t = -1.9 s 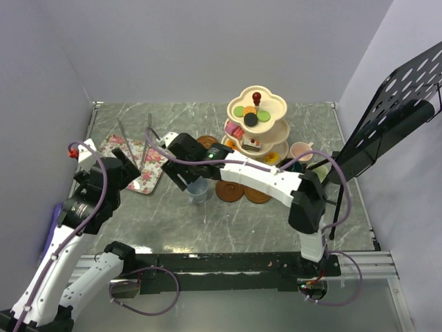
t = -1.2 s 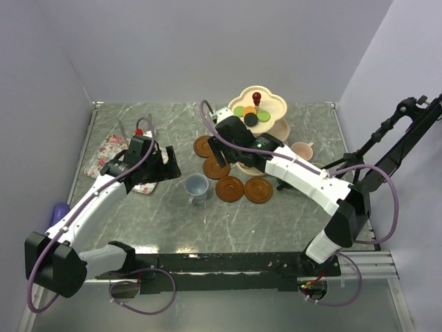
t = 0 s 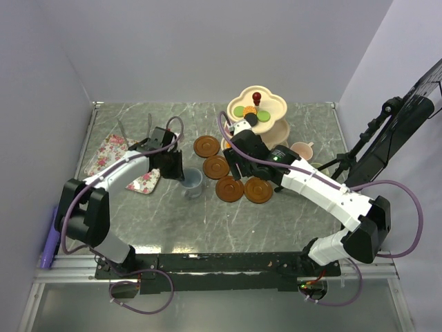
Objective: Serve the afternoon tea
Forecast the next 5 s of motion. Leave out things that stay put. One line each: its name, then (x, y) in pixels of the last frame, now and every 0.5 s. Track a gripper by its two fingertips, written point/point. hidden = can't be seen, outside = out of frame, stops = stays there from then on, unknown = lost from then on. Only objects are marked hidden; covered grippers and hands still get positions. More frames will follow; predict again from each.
light blue mug: (192, 183) (185, 173) (185, 173) (184, 169) (184, 154) (191, 142) (199, 139) (203, 137) stops
robot's left gripper: (182, 179)/(184, 179) (176, 169)/(180, 170) (170, 171)/(184, 171) (176, 176)/(178, 176) (175, 148)/(175, 148) (187, 137)/(187, 137) (194, 136)/(194, 136) (197, 135)/(198, 135) (193, 132)/(206, 132) (179, 110)/(199, 110) (160, 111)/(182, 109)
robot's right gripper: (237, 170)/(256, 161) (235, 169)/(254, 160) (235, 168)/(253, 159) (234, 170)/(253, 161) (236, 165)/(255, 156) (236, 161)/(255, 150) (237, 160)/(255, 148) (240, 157)/(258, 145) (241, 155)/(259, 144) (247, 149)/(267, 142) (262, 158)/(280, 154)

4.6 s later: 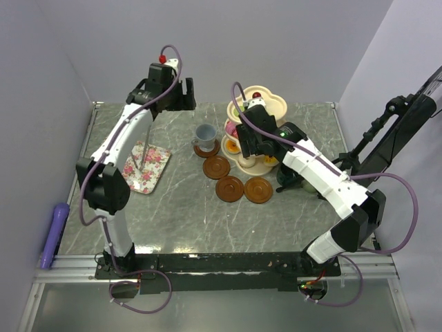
robot's left gripper: (175, 106)/(195, 105) (158, 112)/(180, 111) (150, 116)/(172, 114) (147, 116)/(169, 114) (149, 118)/(171, 116) (150, 120)/(172, 118) (147, 123)/(170, 121) (144, 127)/(167, 124) (142, 129)/(165, 126) stops
robot's right gripper: (249, 149)/(269, 143) (265, 160)/(283, 156) (271, 164)/(284, 163) (272, 164)/(284, 163) (280, 169)/(295, 169) (259, 173)/(279, 169) (237, 189)/(253, 178) (217, 195)/(228, 182) (254, 178)/(267, 169) (270, 175)/(283, 168) (275, 172)/(283, 168)

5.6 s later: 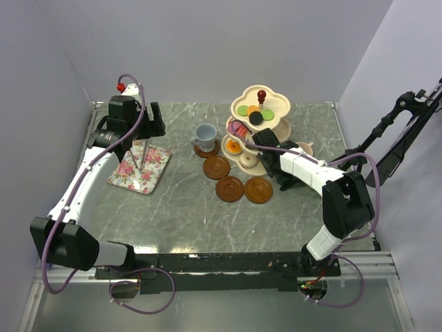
dark green mug: (290, 172) (289, 173) (287, 178) (272, 183) (252, 192) (221, 194) (193, 196) (193, 196) (193, 196) (185, 193) (173, 184)
robot's left gripper: (141, 129)/(164, 126) (141, 129)/(164, 126) (141, 128)/(164, 126) (142, 129)/(165, 127) (141, 130)/(164, 127) (140, 141)/(163, 137) (139, 154)/(161, 149) (153, 157)/(173, 158) (190, 186)/(204, 197) (198, 203)/(200, 205) (183, 180)/(184, 180)
robot's right gripper: (277, 173)/(281, 171) (278, 175)/(278, 175) (278, 178)/(278, 178) (267, 182)/(267, 182) (243, 194)/(243, 194) (202, 204)/(202, 204) (192, 206)/(193, 200) (204, 186)/(213, 173) (228, 166)/(242, 157) (233, 164)/(247, 156) (234, 163)/(249, 155)

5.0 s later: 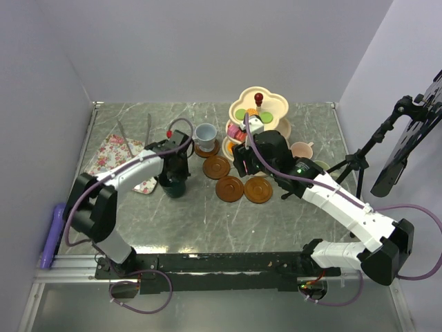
dark green mug: (173, 185) (173, 182) (174, 183) (185, 169) (193, 167) (204, 167) (209, 166) (211, 164) (212, 164) stops
robot's left gripper: (183, 180)/(184, 180) (176, 175)/(192, 171) (178, 182)/(187, 184) (197, 165)/(198, 165) (206, 163)/(206, 163) (218, 160)/(218, 160) (219, 160)/(219, 159) (221, 157)/(221, 157) (221, 157)/(223, 156) (218, 158)/(227, 154) (211, 151)/(224, 145)
robot's right gripper: (234, 163)/(249, 155) (234, 163)/(249, 155) (234, 161)/(248, 153) (236, 158)/(251, 151) (240, 156)/(255, 147) (245, 152)/(260, 142) (244, 151)/(259, 142) (244, 151)/(259, 142) (244, 152)/(259, 142) (244, 151)/(259, 142) (252, 150)/(268, 142)

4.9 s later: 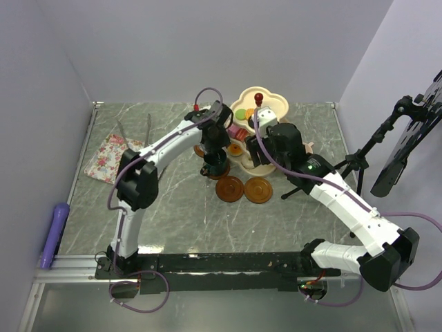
pink mug: (301, 154) (301, 154) (301, 154) (300, 155) (299, 156) (298, 157) (298, 160) (293, 165) (282, 174) (260, 193) (229, 203)
robot's left gripper: (213, 153)/(225, 147) (185, 147)/(203, 138) (176, 139)/(198, 132) (170, 142)/(193, 136) (168, 142)/(192, 136) (168, 143)/(191, 137) (168, 143)/(191, 137) (168, 146)/(191, 140) (167, 147)/(190, 141) (160, 153)/(184, 147) (135, 167)/(158, 156)
robot's right gripper: (250, 150)/(266, 142) (271, 147)/(287, 144) (286, 157)/(299, 156) (287, 160)/(298, 159) (287, 155)/(298, 153) (288, 159)/(298, 157) (291, 159)/(291, 159) (289, 162)/(289, 162) (275, 172)/(275, 172) (254, 192)/(254, 192) (203, 216)/(203, 216)

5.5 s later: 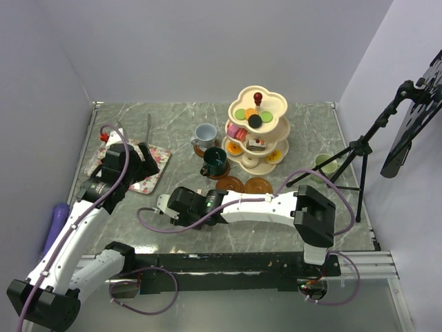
pink mug: (195, 212) hidden hidden hidden hidden (174, 193) (175, 191) (185, 192) (207, 196) (216, 190) (224, 185)
robot's left gripper: (131, 173)/(155, 163) (162, 175)/(182, 179) (198, 210)/(209, 224) (205, 223)/(205, 224) (191, 197)/(192, 197) (181, 180)/(186, 176) (176, 180)/(192, 176) (192, 190)/(192, 190) (222, 188)/(222, 188) (235, 184)/(235, 184) (237, 180)/(237, 180)
robot's right gripper: (191, 223)/(193, 215) (210, 204)/(221, 188) (245, 183)/(261, 173) (248, 183)/(264, 173) (247, 183)/(263, 173) (247, 183)/(263, 173) (248, 182)/(264, 172) (248, 182)/(265, 172) (254, 175)/(271, 166) (258, 169)/(276, 162) (258, 169)/(277, 161)

